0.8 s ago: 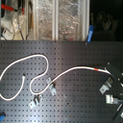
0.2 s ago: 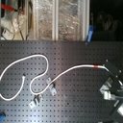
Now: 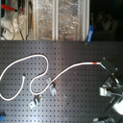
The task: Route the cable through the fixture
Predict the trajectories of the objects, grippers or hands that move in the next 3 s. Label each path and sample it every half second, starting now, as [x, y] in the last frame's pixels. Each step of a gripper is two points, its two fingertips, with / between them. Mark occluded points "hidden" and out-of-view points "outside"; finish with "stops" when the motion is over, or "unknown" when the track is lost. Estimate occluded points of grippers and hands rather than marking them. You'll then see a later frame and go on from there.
white cable with red band: [46, 74] [46, 74] [45, 73] [45, 72] [45, 71] stops
robot's right gripper: [115, 85]/[115, 84] [110, 83]/[110, 82] [109, 80]/[110, 79] [103, 78]/[104, 77] [100, 76]/[101, 75] [96, 76]/[97, 75] [96, 75]/[96, 74]

